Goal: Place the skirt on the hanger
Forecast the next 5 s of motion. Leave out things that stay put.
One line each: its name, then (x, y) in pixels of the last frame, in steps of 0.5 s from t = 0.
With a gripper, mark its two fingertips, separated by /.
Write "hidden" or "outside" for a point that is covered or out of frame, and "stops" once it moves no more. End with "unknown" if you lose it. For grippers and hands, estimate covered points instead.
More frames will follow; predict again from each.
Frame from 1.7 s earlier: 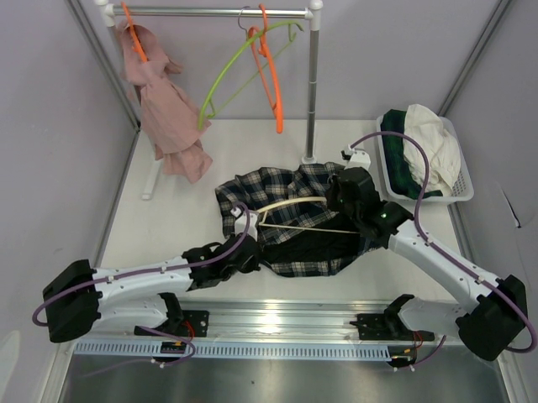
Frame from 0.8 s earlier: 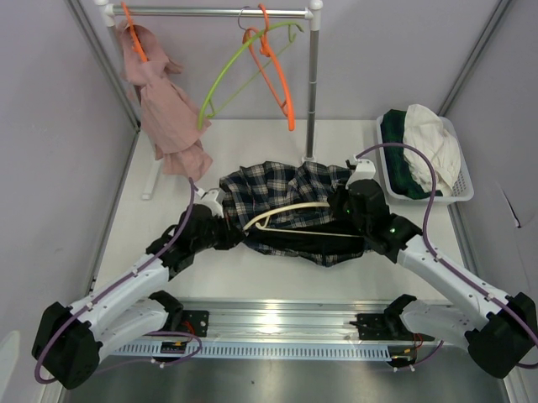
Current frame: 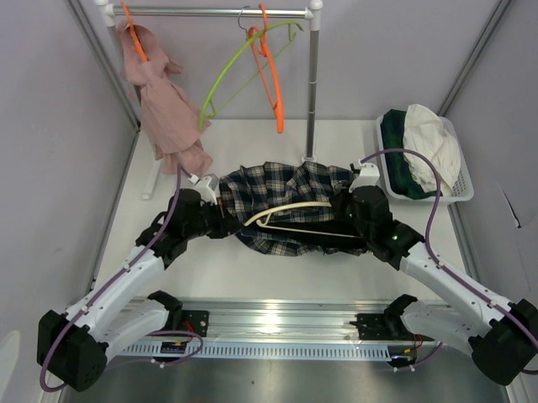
dark plaid skirt: (294, 208) (294, 208) (298, 209) (302, 211) (298, 214) (293, 217) (282, 222) (283, 226) (278, 231) (272, 235) (267, 240)
cream hanger: (307, 217) (307, 216) (311, 214) (315, 212) (312, 209) (309, 207) (304, 208) (303, 202) (299, 199) (292, 200) (286, 201)
robot's left gripper: (241, 225)/(241, 225) (240, 223)/(240, 223) (241, 215)/(241, 215) (249, 208)/(249, 208) (256, 208)/(256, 208) (254, 203)/(254, 203) (248, 200)/(248, 200) (256, 196)/(261, 197) (240, 176)/(255, 188) (256, 186)/(267, 204) (268, 200)/(271, 206)
robot's right gripper: (334, 198)/(334, 198) (336, 195)/(336, 195) (337, 198)/(337, 198) (334, 195)/(334, 195) (325, 192)/(325, 192) (317, 189)/(317, 189) (308, 191)/(308, 191) (311, 184)/(311, 184) (310, 175)/(310, 175) (299, 174)/(299, 174) (289, 174)/(289, 174)

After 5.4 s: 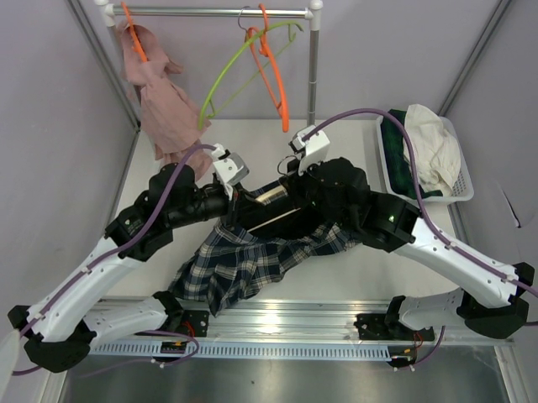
dark plaid skirt: (262, 243) (256, 244) (238, 242) (221, 243) (218, 243) (217, 243) (216, 243) (213, 228) (210, 212) (209, 182) (201, 153)
cream hanger: (281, 203) (270, 203) (246, 198) (223, 195) (217, 196) (217, 198) (217, 198) (216, 174) (214, 150) (207, 116) (197, 83)
green hanger: (247, 67) (247, 67) (247, 67) (247, 67) (247, 67) (246, 65) (245, 59) (256, 67) (266, 75) stops
empty orange hanger: (269, 71) (270, 70) (269, 70) (269, 71) (269, 71) (269, 70) (267, 67) (279, 65) (292, 62) (286, 64) (285, 63)
pink garment on orange hanger: (166, 105) (166, 105) (166, 105) (166, 105) (166, 105) (166, 105) (166, 105) (166, 104) (166, 102) (159, 101) (149, 97)
robot's left gripper: (262, 203)/(263, 205) (251, 205)/(252, 206) (220, 208)/(222, 209) (205, 206)/(206, 207) (198, 209)/(200, 209) (199, 211)/(201, 211) (198, 211)/(200, 212) (197, 204)/(199, 204) (198, 162)/(199, 162) (189, 120)/(191, 120) (169, 75)/(171, 75)
robot's right gripper: (282, 176)/(283, 176) (272, 177)/(298, 166) (269, 129)/(297, 124) (208, 98)/(241, 92) (206, 100)/(237, 96) (200, 100)/(228, 97) (220, 106)/(223, 105) (242, 105)/(245, 104) (268, 97)/(271, 97) (274, 97)/(277, 97) (274, 97)/(277, 97)

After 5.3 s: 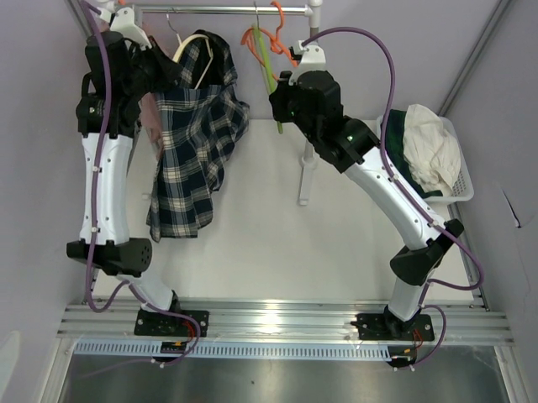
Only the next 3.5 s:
dark plaid skirt: (196, 134) (212, 127) (219, 140) (218, 129) (202, 116) (183, 124) (196, 122) (193, 122)
cream hanger: (191, 61) (205, 60) (197, 69) (212, 59) (180, 45) (172, 55) stops
pink garment on orange hanger: (143, 94) (144, 93) (157, 101) (159, 101) (149, 97) (141, 98) (146, 102) (144, 102)
robot's left gripper: (176, 67)/(178, 66) (194, 69)/(196, 69) (185, 81)/(187, 80) (203, 67)/(205, 67) (172, 49)/(173, 49) (164, 59)/(165, 58) (147, 53)/(166, 48) (182, 101)/(202, 102)
robot's right gripper: (272, 96)/(275, 96) (271, 95)/(274, 95) (272, 94)/(275, 94) (273, 94)/(276, 94) (273, 93)/(276, 93) (272, 94)/(275, 93) (262, 97)/(285, 96) (277, 121)/(309, 120)

